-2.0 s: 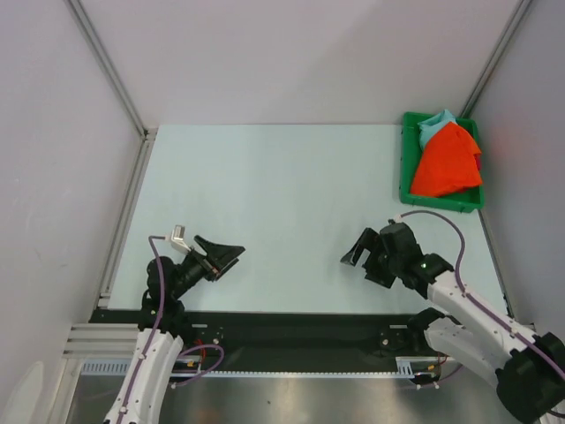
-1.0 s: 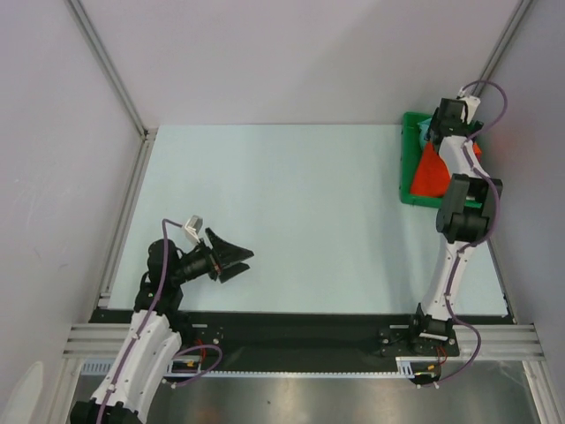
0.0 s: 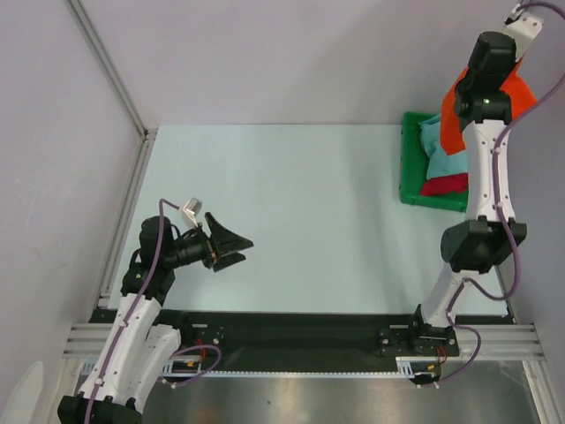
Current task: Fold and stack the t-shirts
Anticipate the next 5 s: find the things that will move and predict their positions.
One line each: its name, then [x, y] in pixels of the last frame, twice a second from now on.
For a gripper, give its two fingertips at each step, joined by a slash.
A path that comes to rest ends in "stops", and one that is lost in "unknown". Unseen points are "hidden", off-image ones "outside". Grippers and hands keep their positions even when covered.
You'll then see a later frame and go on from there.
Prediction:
orange t-shirt: [484, 104] [335, 230] [314, 248] [314, 248] [314, 248] [317, 223] [321, 182] [316, 246] stops
robot's left gripper: [244, 255]/[252, 242] [229, 262]/[237, 248] [240, 263]/[253, 255] [275, 231]/[294, 228] [282, 214]/[302, 213] [299, 206]/[299, 206] [283, 157]/[283, 157] [217, 266]/[238, 256] [238, 243]/[254, 236] [271, 215]/[283, 214] [280, 211]/[291, 212]
robot's right gripper: [493, 70]/[493, 70] [323, 206]/[352, 204] [343, 254]/[361, 256] [349, 251]/[364, 261] [349, 249]/[360, 256] [354, 241]/[354, 241] [368, 191]/[368, 191] [353, 289]/[366, 296] [362, 245]/[378, 253] [384, 250]/[395, 259] [386, 248]/[398, 258]

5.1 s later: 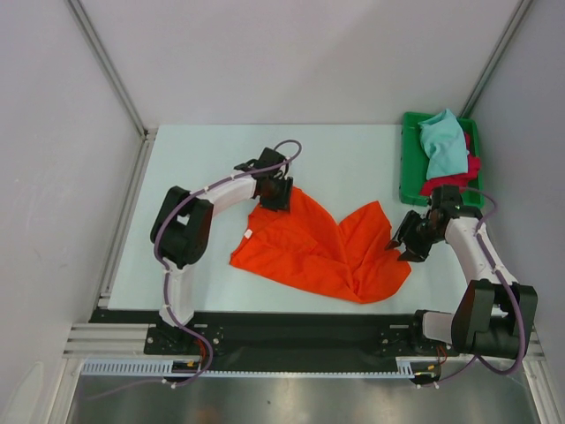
orange t-shirt: [319, 249] [319, 249] [319, 249] [318, 248] [317, 246] [317, 246] [316, 245] [308, 223] [274, 173] [243, 142] [250, 213]
robot's left gripper: [278, 210]/[289, 212] [280, 215]/[294, 217] [288, 218]/[288, 218] [251, 206]/[251, 206] [270, 227]/[270, 227] [270, 228]/[270, 228] [268, 225]/[268, 225] [249, 182]/[249, 182] [192, 128]/[192, 128] [116, 76]/[116, 76] [139, 125]/[139, 125]
robot's right gripper: [387, 248]/[398, 258] [385, 250]/[396, 259] [386, 250]/[397, 259] [395, 253]/[402, 260] [396, 246]/[400, 255] [394, 251]/[398, 258] [395, 258]/[395, 258] [388, 198]/[388, 198] [399, 144]/[399, 144] [405, 78]/[405, 78] [373, 152]/[373, 152]

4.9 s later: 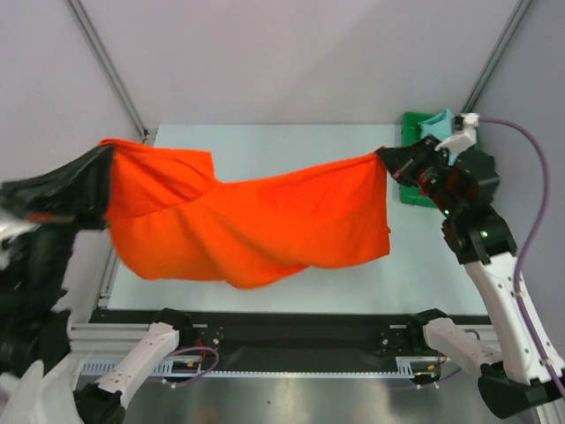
orange t-shirt: [248, 216] [262, 185] [247, 158] [227, 191] [247, 240] [309, 247] [310, 232] [309, 228] [308, 226] [308, 226] [303, 223]
robot's left gripper: [112, 136]/[112, 136] [182, 73]/[182, 73] [132, 66]/[132, 66] [20, 132]/[20, 132] [146, 82]/[146, 82] [229, 149]/[229, 149] [233, 140]/[233, 140] [208, 136]/[221, 132] [246, 201]/[258, 200] [230, 238]/[241, 233] [203, 220]/[215, 214]
robot's right gripper: [379, 149]/[379, 149] [367, 124]/[367, 124] [390, 105]/[390, 105] [445, 119]/[445, 119] [399, 129]/[399, 129] [361, 158]/[361, 158] [361, 147]/[361, 147] [366, 131]/[374, 135] [368, 171]/[386, 177] [377, 236]/[396, 241] [388, 242]/[405, 253]

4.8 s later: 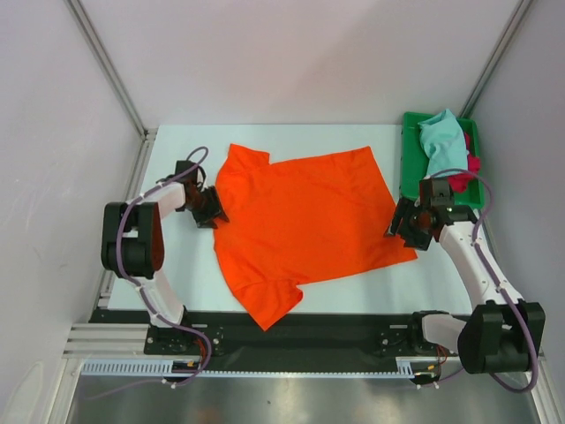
robot's left gripper: [216, 226]/[227, 220] [191, 226]/[206, 219] [217, 278]/[225, 270] [230, 303]/[240, 295] [235, 301]/[241, 296] [233, 301]/[239, 296] [234, 295]/[234, 295] [234, 296]/[234, 296] [233, 294]/[233, 294] [230, 294]/[230, 294] [228, 296]/[228, 296]
robot's right gripper: [385, 235]/[404, 244] [392, 245]/[410, 260] [392, 246]/[407, 263] [391, 249]/[407, 266] [393, 249]/[408, 266] [395, 248]/[410, 266] [407, 254]/[413, 262] [405, 258]/[411, 267] [407, 264]/[407, 264] [407, 269]/[407, 269] [402, 279]/[402, 279]

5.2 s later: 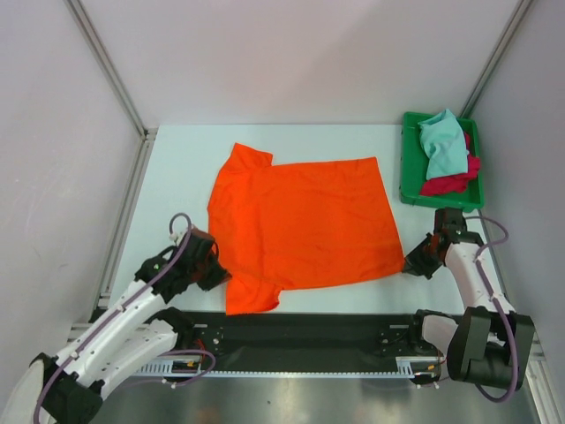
orange t-shirt: [299, 226] [299, 210] [299, 206] stops
robot's left gripper: [228, 276]/[228, 276] [225, 231]/[225, 231] [224, 222]/[224, 222] [227, 222]/[227, 222] [231, 221]/[231, 221] [232, 221]/[232, 221] [232, 222]/[232, 222] [228, 222]/[228, 222] [225, 218]/[225, 218] stops
robot's right gripper: [404, 270]/[404, 270] [394, 230]/[394, 230] [388, 214]/[388, 214] [383, 214]/[389, 219] [384, 218]/[389, 224] [384, 226]/[387, 230] [386, 228]/[386, 228] [386, 216]/[386, 216] [388, 212]/[388, 212] stops

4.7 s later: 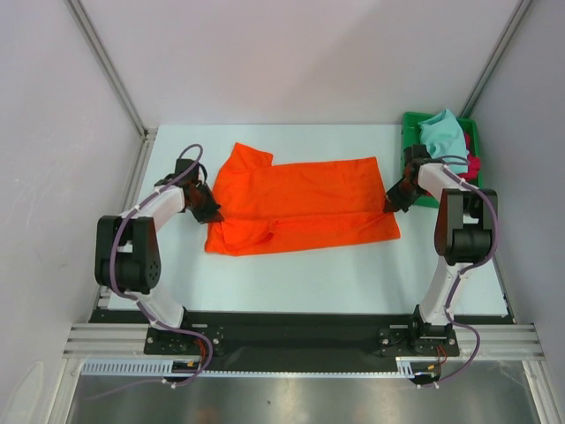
robot's left gripper: [222, 219]/[222, 219] [222, 220]/[222, 220] [220, 221]/[223, 220] [214, 208]/[219, 206] [220, 243]/[221, 242] [211, 243]/[213, 242] [214, 249]/[216, 248] [199, 244]/[210, 237] [203, 262]/[215, 250] [204, 260]/[212, 249] [206, 255]/[206, 255]
robot's right gripper: [387, 211]/[387, 211] [386, 209]/[386, 209] [385, 208]/[386, 209] [371, 191]/[375, 193] [375, 227]/[375, 227] [390, 226]/[392, 227] [386, 229]/[390, 231] [387, 228]/[400, 235] [387, 232]/[399, 245] [389, 231]/[400, 244] [392, 239]/[393, 241]

